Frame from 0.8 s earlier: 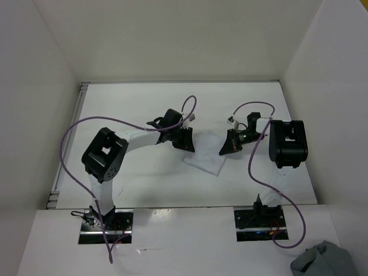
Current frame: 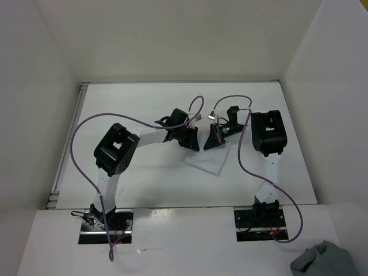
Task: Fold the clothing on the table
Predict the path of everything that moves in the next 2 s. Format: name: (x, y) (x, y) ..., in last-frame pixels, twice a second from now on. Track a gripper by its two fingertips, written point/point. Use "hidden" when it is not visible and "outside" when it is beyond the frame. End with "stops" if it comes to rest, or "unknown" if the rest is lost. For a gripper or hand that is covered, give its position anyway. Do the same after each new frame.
robot's left gripper: (197, 149)/(199, 150) (196, 141)/(199, 142) (171, 127)/(181, 129) (125, 133)/(143, 133) (106, 133)/(126, 130)
robot's right gripper: (204, 148)/(204, 148) (207, 145)/(207, 145) (220, 127)/(234, 123) (240, 132)/(257, 126) (243, 131)/(261, 126)

